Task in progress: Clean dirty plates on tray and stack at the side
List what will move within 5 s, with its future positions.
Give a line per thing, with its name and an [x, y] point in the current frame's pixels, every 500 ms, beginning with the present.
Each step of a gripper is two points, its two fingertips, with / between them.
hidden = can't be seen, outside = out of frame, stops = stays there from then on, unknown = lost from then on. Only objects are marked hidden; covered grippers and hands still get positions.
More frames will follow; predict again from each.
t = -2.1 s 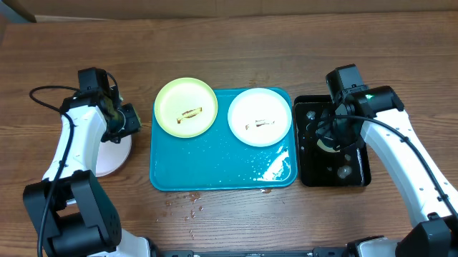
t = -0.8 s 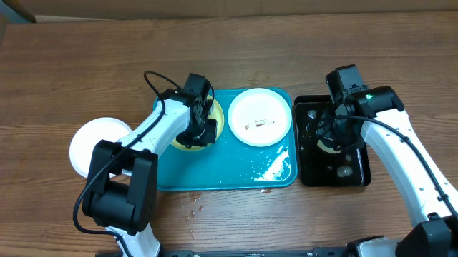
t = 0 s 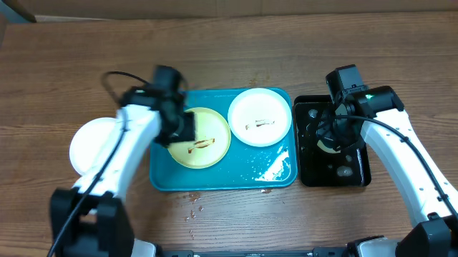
yellow plate: [198, 138] [198, 138] [200, 140] [204, 147] [216, 154] [219, 155] [218, 155] [219, 155] [219, 155] [218, 155] [208, 155]
green and yellow sponge: [328, 138] [328, 138] [328, 138] [327, 138] [270, 138] [226, 153] [210, 161] [216, 159] [233, 152] [244, 139] [268, 122]
robot's left gripper: [179, 137]/[193, 135] [162, 130]/[175, 128] [169, 143]/[178, 141] [175, 154]/[175, 154] [188, 160]/[189, 160] [189, 160]/[189, 160] [189, 160]/[189, 160] [189, 160]/[189, 160] [188, 161]/[189, 161] [187, 161]/[187, 161] [175, 152]/[175, 152]
robot's right gripper: [335, 138]/[335, 138] [335, 138]/[336, 139] [335, 139]/[336, 139] [335, 138]/[335, 138] [273, 135]/[273, 135] [223, 160]/[223, 160] [209, 164]/[209, 164] [221, 169]/[221, 169] [239, 155]/[239, 155] [248, 141]/[248, 141] [283, 125]/[283, 125]

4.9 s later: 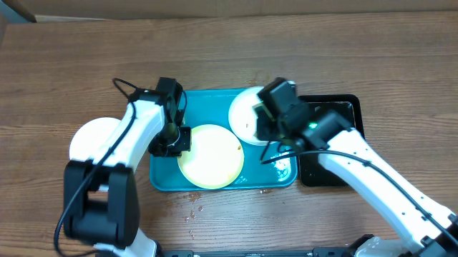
yellow plate: [210, 156] [200, 148] [206, 166] [208, 172] [210, 169] [211, 167] [207, 169] [193, 153] [186, 131] [191, 118] [192, 116]
green and yellow sponge: [264, 122] [282, 120] [243, 146] [225, 163] [231, 158] [238, 154] [254, 145] [302, 133] [323, 130] stops
robot's left gripper: [178, 156]/[179, 156] [167, 149]/[167, 149] [173, 165]/[173, 165] [175, 170]/[175, 170] [177, 170]/[177, 170] [178, 170]/[178, 170] [177, 171]/[177, 171] [161, 143]/[161, 143] [159, 124]/[159, 124] [177, 110]/[177, 110] [174, 110]/[174, 110]
robot's right gripper: [271, 125]/[271, 125] [284, 124]/[284, 124] [248, 149]/[248, 149] [230, 168]/[231, 168] [239, 159]/[239, 159] [243, 155]/[244, 155] [262, 140]/[262, 140] [314, 132]/[314, 132] [334, 130]/[334, 130] stops

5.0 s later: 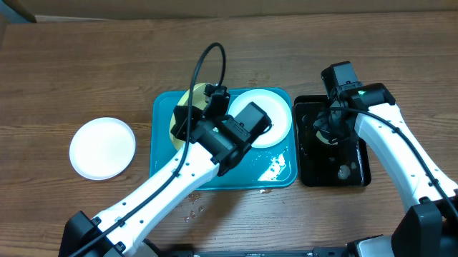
yellow plate: [192, 116] [160, 128] [123, 136] [101, 143] [101, 148] stops
green and yellow sponge: [326, 130] [326, 130] [326, 130] [326, 130] [325, 125] [317, 132] [314, 140] [317, 142] [317, 143] [318, 142] [325, 131]
robot's left gripper: [174, 110]/[174, 110] [127, 127]/[128, 127] [78, 148]/[78, 148] [65, 164]/[80, 150] [128, 130]/[144, 122] [178, 124]/[195, 123] [181, 125]/[198, 125] [181, 125]/[198, 125] [181, 126]/[197, 125] [181, 124]/[198, 124] [203, 107]/[223, 109]
robot's right gripper: [334, 130]/[335, 130] [334, 130]/[335, 130] [334, 131]/[335, 131] [334, 131]/[335, 131] [327, 122]/[327, 122] [317, 136]/[317, 136] [328, 148]/[328, 148] [327, 148]/[327, 148] [325, 148]/[325, 148] [323, 146]/[323, 146] [336, 125]/[337, 125]

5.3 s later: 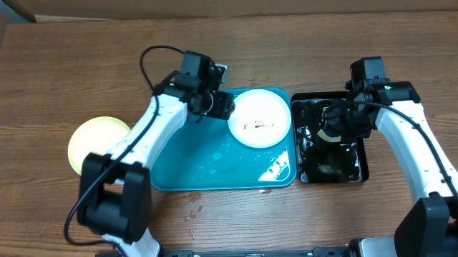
white plate: [259, 119] [258, 122] [250, 147] [251, 148] [251, 148] [252, 148] [253, 148] [246, 145] [226, 134] [198, 112] [194, 101]
green and yellow sponge: [329, 126] [328, 127] [318, 127] [270, 135] [239, 143] [236, 148] [255, 148] [275, 138] [298, 127] [332, 126] [333, 126]
robot's left gripper: [217, 104]/[235, 108] [225, 124]/[234, 126] [221, 143]/[221, 143] [222, 145]/[222, 145] [222, 145]/[222, 145] [221, 145]/[222, 145] [222, 147]/[222, 147] [217, 146]/[217, 146] [197, 134]/[197, 134] [165, 109]/[166, 109] [168, 101]/[168, 101]
robot's right gripper: [334, 128]/[334, 128] [333, 129]/[333, 129] [323, 128]/[323, 128] [272, 136]/[272, 136] [240, 145]/[240, 145] [235, 153]/[235, 153] [261, 154]/[261, 154] [279, 143]/[279, 143] [306, 124]/[306, 124] [340, 126]/[340, 126] [340, 126]/[340, 126]

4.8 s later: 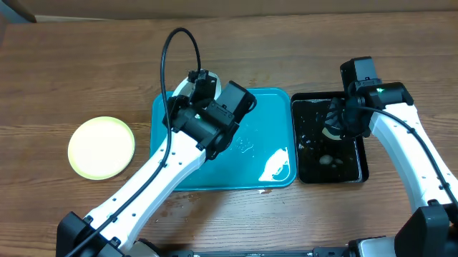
white plate: [195, 101] [192, 101] [165, 118] [126, 126] [102, 140] [100, 148] stops
green and yellow sponge: [333, 126] [333, 126] [333, 126] [333, 127] [332, 126] [321, 129] [316, 139] [314, 144] [311, 141] stops
robot's left gripper: [169, 102]/[169, 102] [167, 100]/[167, 100] [124, 117]/[124, 117] [72, 143]/[72, 142] [71, 157]/[88, 141] [123, 132]/[141, 122] [164, 129]/[185, 125] stops
robot's right gripper: [340, 126]/[340, 126] [340, 126]/[340, 126] [340, 126]/[340, 126] [340, 127]/[340, 127] [340, 127]/[340, 128] [326, 124]/[326, 124] [312, 144]/[312, 144] [309, 144]/[309, 144] [313, 144]/[313, 144] [313, 143]/[323, 146] [320, 120]/[337, 123]

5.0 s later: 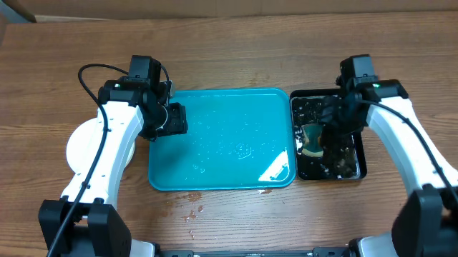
robot's left gripper: [165, 131]/[186, 127] [154, 147]/[189, 141] [144, 153]/[182, 150] [135, 162]/[175, 161] stops
robot's right gripper: [320, 120]/[337, 123] [317, 131]/[339, 133] [325, 133]/[363, 137] [334, 154]/[374, 157] [334, 154]/[374, 157] [344, 146]/[387, 144] [337, 142]/[377, 137] [325, 149]/[363, 142] stops

